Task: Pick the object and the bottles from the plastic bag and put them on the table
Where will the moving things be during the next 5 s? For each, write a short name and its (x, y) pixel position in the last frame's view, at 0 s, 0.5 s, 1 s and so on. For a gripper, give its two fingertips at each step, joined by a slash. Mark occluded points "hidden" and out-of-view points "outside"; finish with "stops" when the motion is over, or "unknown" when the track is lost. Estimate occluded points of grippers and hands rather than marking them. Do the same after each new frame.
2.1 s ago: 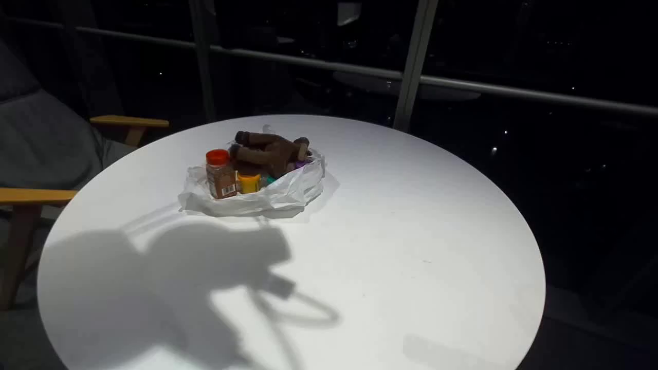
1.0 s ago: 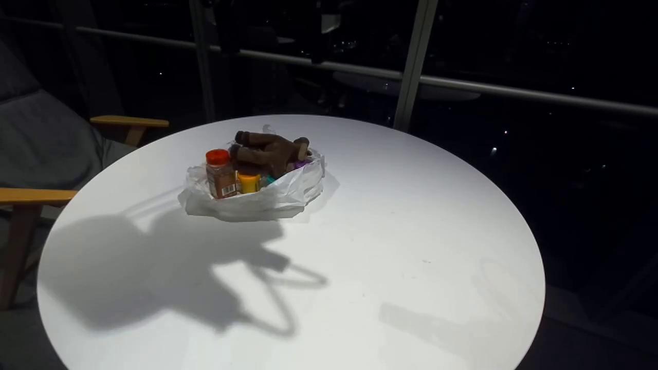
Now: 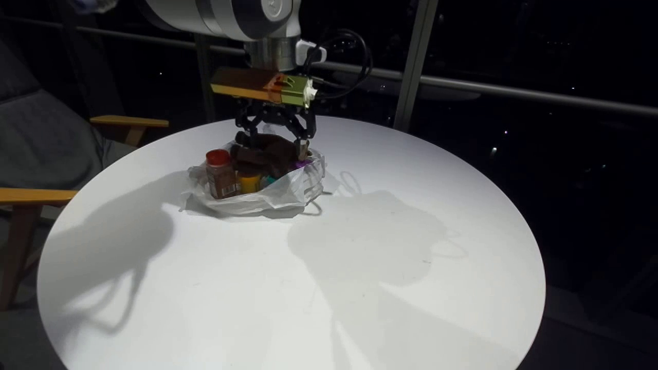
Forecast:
brown plush moose: (270, 155) (270, 157) (284, 141) (315, 116) (365, 151) (393, 192) (411, 229) stops
gripper: (298, 153)/(257, 147) (293, 161)/(256, 155) (292, 150)/(274, 147) (320, 110)/(315, 110) (372, 150)/(366, 150) (391, 209)/(383, 208) (417, 178)/(380, 179) (361, 157)/(317, 159) (291, 150)/(250, 147) (272, 135)/(233, 131) (236, 152)/(202, 142)

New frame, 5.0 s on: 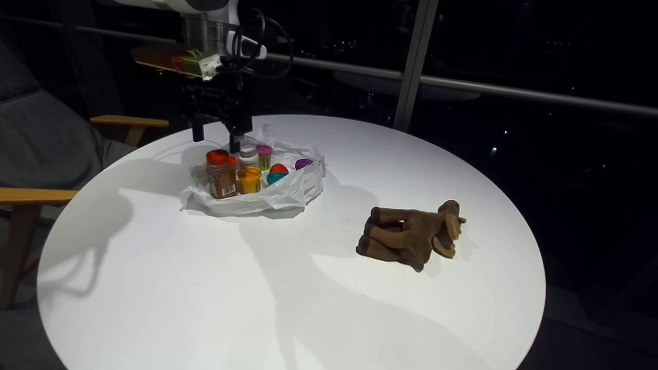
spice bottle with red cap: (221, 175) (221, 175) (222, 175) (233, 165) (266, 136) (299, 176) (327, 211) stops
gripper: (236, 152)/(202, 142) (237, 159)/(207, 149) (232, 171)/(214, 164) (236, 158)/(221, 154) (279, 116)/(262, 114) (339, 169)/(317, 163) (339, 205)/(318, 197) (354, 188)/(317, 178) (328, 137)/(291, 135) (288, 149)/(254, 144) (273, 145)/(241, 140)

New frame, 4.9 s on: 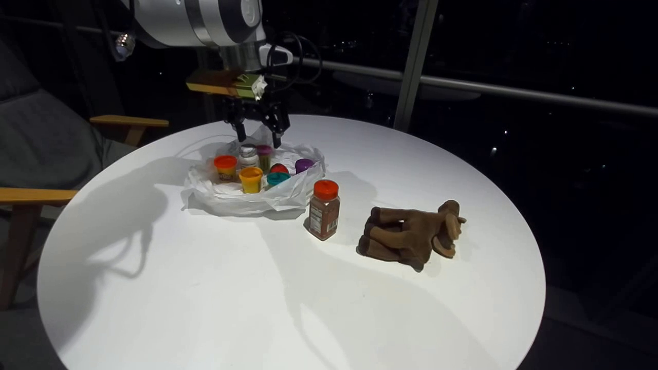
white pill bottle: (248, 160) (248, 160) (249, 160) (259, 154) (268, 135) (256, 146) (258, 195) (289, 240) (298, 244) stops
gripper: (277, 146)/(245, 141) (265, 151)/(233, 146) (262, 158)/(238, 154) (262, 153)/(246, 150) (277, 123)/(261, 122) (262, 129)/(243, 128) (267, 181)/(243, 178) (301, 239)/(277, 235) (312, 229)/(278, 225) (325, 168)/(275, 168) (274, 145)/(230, 141)

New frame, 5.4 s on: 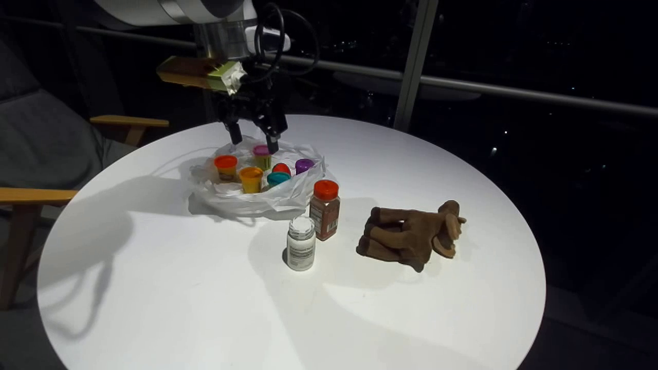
Play-Doh tub with yellow-orange lid: (251, 181) (251, 181) (251, 181) (251, 181) (247, 180) (247, 180) (247, 180) (248, 180) (245, 179) (233, 157) (222, 158)
gripper: (273, 152)/(239, 143) (262, 162)/(240, 148) (256, 178)/(240, 161) (265, 184)/(253, 169) (264, 175)/(260, 171) (266, 179)/(259, 172) (264, 179)/(249, 165) (256, 187)/(241, 173) (252, 185)/(243, 177) (239, 163)/(228, 157) (221, 147)/(208, 140)

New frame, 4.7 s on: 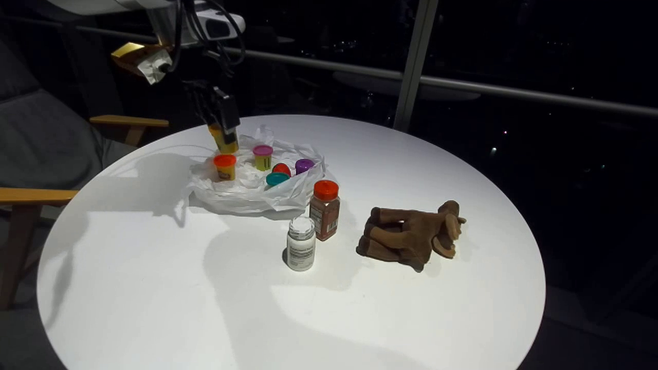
Play-Doh tub with yellow-orange lid: (224, 138) (220, 176) (238, 222) (244, 227) stops
Play-Doh tub with teal lid: (278, 184) (278, 184) (278, 184) (278, 184) (278, 184) (278, 184) (278, 184) (276, 176) (273, 166) (271, 155) (225, 171)
gripper: (231, 143)/(219, 137) (228, 179)/(212, 170) (248, 230)/(229, 221) (269, 208)/(233, 196) (256, 151)/(209, 148) (277, 161)/(231, 161) (288, 171)/(245, 172) (295, 181)/(255, 182) (292, 184)/(267, 185) (289, 158)/(267, 160) (252, 147)/(227, 152)

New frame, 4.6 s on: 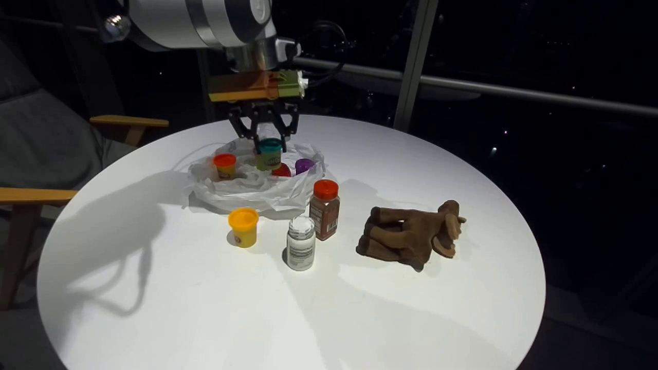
Play-Doh tub with teal lid: (270, 153) (214, 176) (180, 195) (182, 210) (183, 224) (184, 232) stops
small purple container: (303, 169) (303, 169) (303, 169) (303, 169) (303, 169) (303, 169) (303, 168) (302, 168) (302, 167) (290, 161) (258, 144)
gripper: (284, 151)/(262, 153) (238, 155)/(213, 159) (186, 197)/(156, 201) (197, 220)/(168, 223) (219, 180)/(171, 184) (261, 139)/(220, 139) (302, 157)/(267, 152) (313, 169)/(283, 160) (317, 172)/(297, 165) (311, 170)/(298, 165) (300, 141)/(285, 138)

